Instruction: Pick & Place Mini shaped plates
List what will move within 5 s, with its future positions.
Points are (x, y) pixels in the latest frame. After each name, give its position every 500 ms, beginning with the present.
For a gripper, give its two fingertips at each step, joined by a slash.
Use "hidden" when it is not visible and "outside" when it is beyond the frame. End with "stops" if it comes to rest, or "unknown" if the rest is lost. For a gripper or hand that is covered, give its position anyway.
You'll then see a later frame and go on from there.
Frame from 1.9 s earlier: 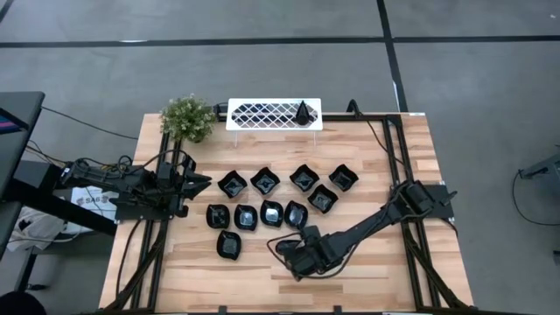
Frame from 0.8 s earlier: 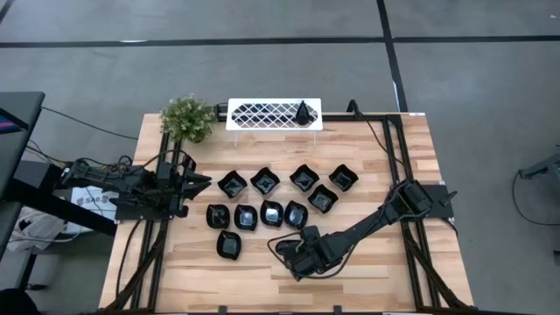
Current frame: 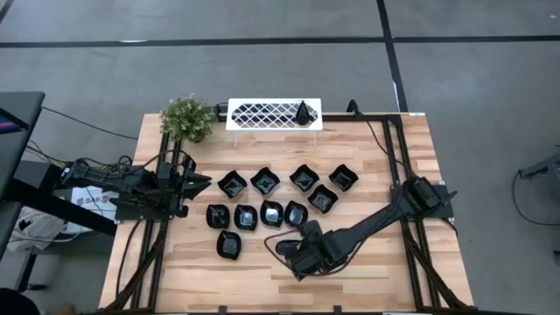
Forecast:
right gripper: (288, 257)/(285, 247) (294, 217)/(291, 208) (305, 140)/(299, 135) (305, 122)/(297, 116) (303, 121)/(296, 116) (304, 121)/(298, 116) (302, 121)/(298, 116) (304, 121)/(296, 116) (304, 123)/(294, 118) (305, 168)/(296, 162) (300, 218)/(294, 210)

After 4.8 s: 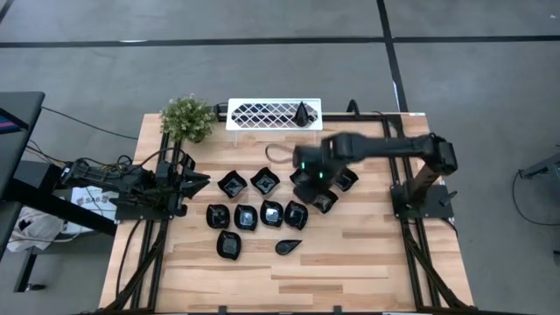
black teardrop dish: (288, 247) (288, 247) (288, 247) (288, 247) (288, 247) (288, 247) (288, 248) (288, 249) (288, 250) (287, 251) (297, 186)
right gripper: (305, 201)/(298, 194) (292, 244)/(287, 233) (287, 260)/(283, 248) (288, 259)/(284, 246) (288, 258)/(285, 246) (288, 257)/(285, 247) (288, 255)/(286, 248) (288, 255)/(286, 250) (288, 255)/(286, 251) (286, 255)/(285, 250) (299, 190)/(296, 187)

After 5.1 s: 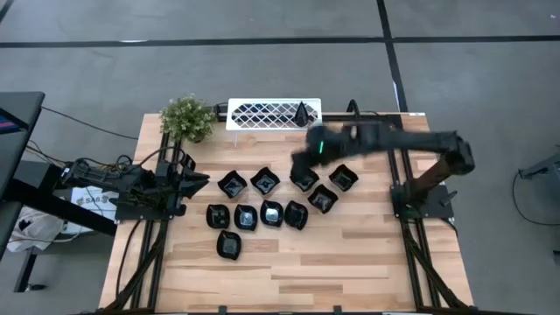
black teardrop dish: (300, 170) (302, 134) (302, 114) stops
left gripper: (210, 177)/(209, 182) (209, 176)/(209, 181) (213, 179)/(212, 184) (218, 182)/(217, 187) stops
right gripper: (302, 174)/(298, 171) (305, 137)/(301, 134) (306, 117)/(303, 114) stops

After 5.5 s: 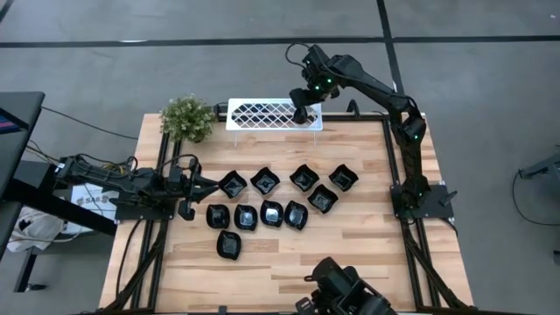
right gripper: (307, 116)/(301, 112) (308, 117)/(299, 112) (304, 140)/(295, 135) (294, 173)/(287, 166) (288, 184)/(285, 175) (328, 193)/(321, 186) (340, 184)/(332, 177) (349, 178)/(341, 171) (351, 177)/(342, 170) stops

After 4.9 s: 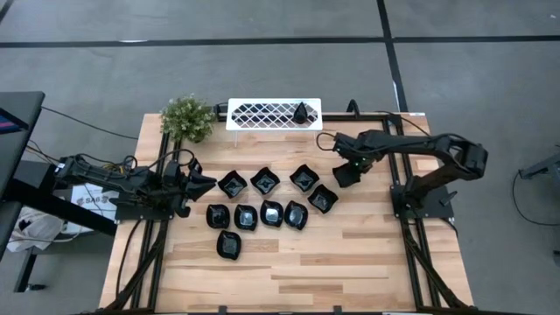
black square wavy bowl: (347, 176) (349, 175) (351, 175) (351, 175) (346, 176) (341, 165) (312, 135) (286, 112) (275, 108) stops
right gripper: (353, 176)/(345, 169) (356, 175)/(349, 169) (357, 173)/(352, 169) (357, 172)/(353, 169) (353, 173)/(349, 170) (349, 163)/(345, 160) (321, 135)/(317, 132) (295, 115)/(291, 111) (284, 111)/(280, 108) stops

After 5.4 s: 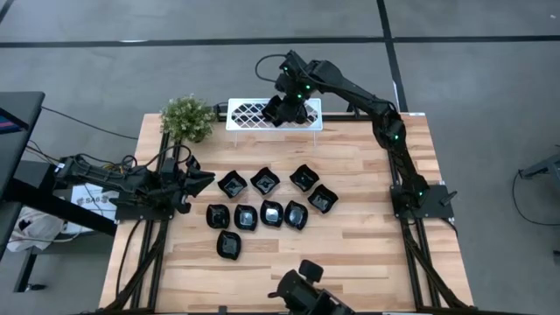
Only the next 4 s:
right gripper: (284, 115)/(281, 111) (286, 116)/(280, 111) (287, 117)/(280, 111) (290, 124)/(281, 117) (299, 151)/(291, 145) (308, 178)/(300, 172) (327, 196)/(318, 190) stops

